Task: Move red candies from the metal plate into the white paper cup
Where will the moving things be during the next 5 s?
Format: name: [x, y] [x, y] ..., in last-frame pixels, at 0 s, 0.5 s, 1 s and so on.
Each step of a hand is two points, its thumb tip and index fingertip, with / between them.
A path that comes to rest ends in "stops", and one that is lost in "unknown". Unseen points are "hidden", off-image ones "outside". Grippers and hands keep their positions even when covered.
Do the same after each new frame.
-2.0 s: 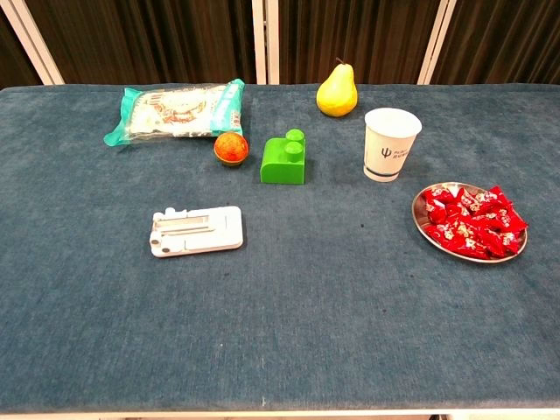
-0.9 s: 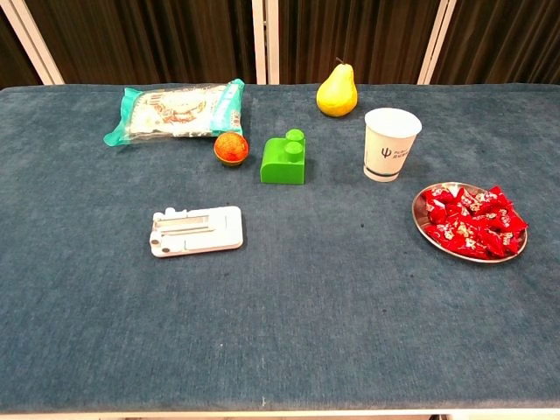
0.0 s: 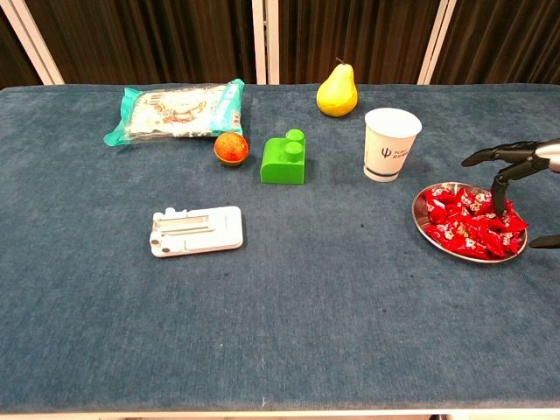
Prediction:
red wrapped candy: [491, 242] [490, 242] [487, 242] [494, 231] [497, 172] [474, 100] [416, 87] [398, 96] hidden hidden hidden
black and silver robot hand: [531, 244]/[500, 213] [501, 234]/[474, 214] [497, 246]/[463, 219] [498, 241]/[484, 226] [495, 179]/[491, 167] [469, 109]/[468, 97] [412, 94]/[407, 82] [395, 103]/[389, 97] [403, 92]/[381, 80] [474, 118]/[435, 78] [521, 194]/[477, 148]

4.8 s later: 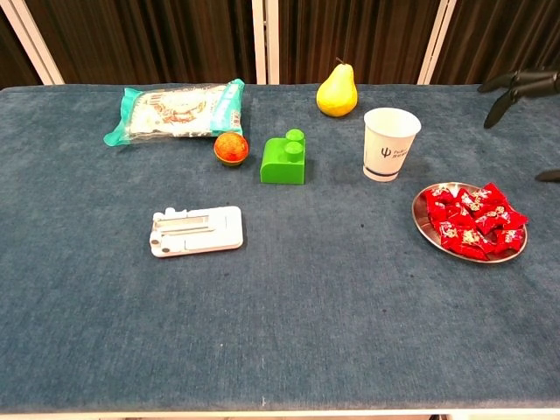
red wrapped candy: [436, 210] [436, 210] [435, 210] [434, 209] [437, 211] [445, 190] [446, 129] [414, 112] [382, 109] hidden hidden
black and silver robot hand: [537, 178]/[487, 126] [497, 219]/[461, 182] [472, 221]/[443, 189] [450, 225]/[427, 196] [448, 220]/[432, 200] [453, 194]/[441, 179] [453, 134]/[441, 116] [420, 116]/[409, 100] [389, 113]/[377, 98] [400, 115]/[373, 98] [470, 140]/[433, 101]

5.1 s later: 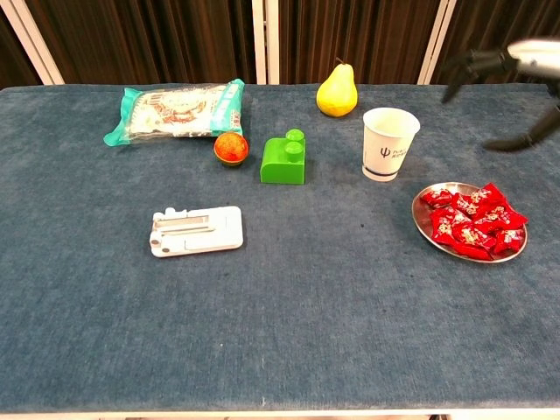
red wrapped candy: [465, 205] [465, 205] [465, 205] [465, 205] [466, 208] [463, 211] [461, 214] [463, 209] [477, 172] [462, 109] [412, 93]
black and silver robot hand: [484, 145]/[444, 102] [521, 208]/[483, 172] [494, 203]/[459, 170] [487, 212]/[457, 185] [484, 221]/[462, 196] [477, 221]/[461, 201] [473, 223]/[462, 205] [475, 216]/[466, 201] [489, 177]/[479, 162] [473, 113]/[465, 99] [422, 97]/[414, 82]

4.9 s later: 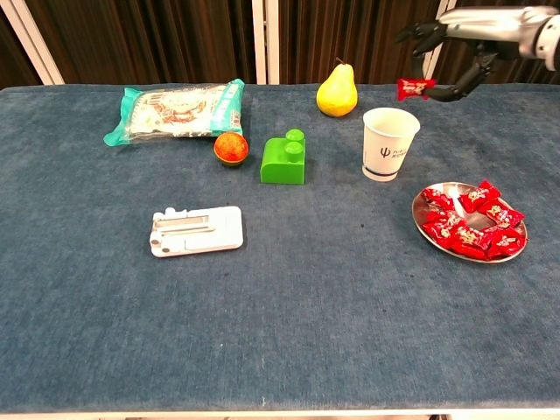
red wrapped candy: [416, 88] [396, 110] hidden hidden hidden hidden hidden hidden hidden hidden hidden
red wrapped candy: [444, 220] [444, 220] [444, 220] [444, 220] [444, 220] [444, 220] [447, 220] [451, 220] [456, 214] [466, 177] [453, 108]
black and silver robot hand: [426, 93]/[418, 78] [406, 113]/[398, 100] [417, 102]/[395, 93] [468, 174]/[435, 149] [477, 217]/[445, 189] [462, 227]/[434, 204] [458, 230]/[434, 209] [459, 230]/[441, 212] [460, 223]/[446, 208] [466, 186]/[455, 172] [453, 116]/[442, 102]

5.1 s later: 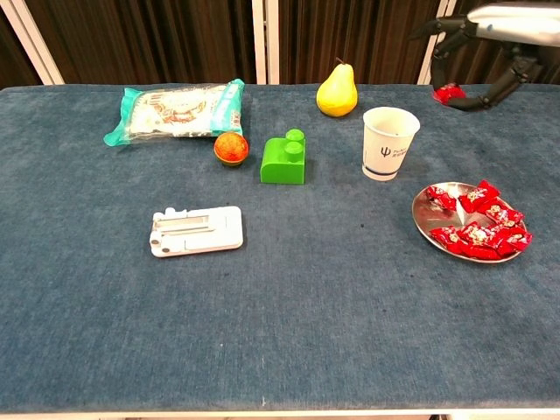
red wrapped candy: [449, 94] [392, 104] [396, 112] hidden hidden hidden hidden hidden hidden hidden hidden
red wrapped candy: [441, 198] [441, 198] [441, 198] [441, 198] [441, 198] [441, 198] [445, 201] [449, 203] [454, 204] [455, 200] [456, 136]
black and silver robot hand: [449, 102]/[438, 88] [390, 111]/[382, 99] [397, 119]/[387, 108] [410, 108]/[382, 82] [501, 171]/[464, 140] [470, 203]/[437, 176] [461, 210]/[437, 192] [458, 211]/[438, 195] [458, 211]/[446, 196] [458, 207]/[451, 193] [460, 144]/[455, 127]

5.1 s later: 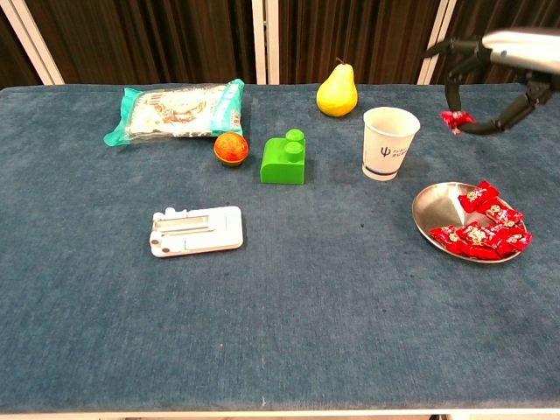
red wrapped candy: [457, 120] [416, 94] [395, 122] [389, 133] stops
red wrapped candy: [514, 243] [514, 243] [514, 243] [514, 243] [514, 243] [514, 243] [514, 243] [514, 243] [514, 243] [514, 238] [514, 229]
black and silver robot hand: [460, 128]/[456, 111] [417, 100]/[413, 86] [398, 115]/[389, 104] [428, 110]/[402, 89] [501, 173]/[468, 149] [533, 215]/[500, 191] [539, 241]/[500, 210] [528, 254]/[495, 226] [522, 255]/[496, 235] [520, 246]/[502, 233] [520, 235]/[504, 225]

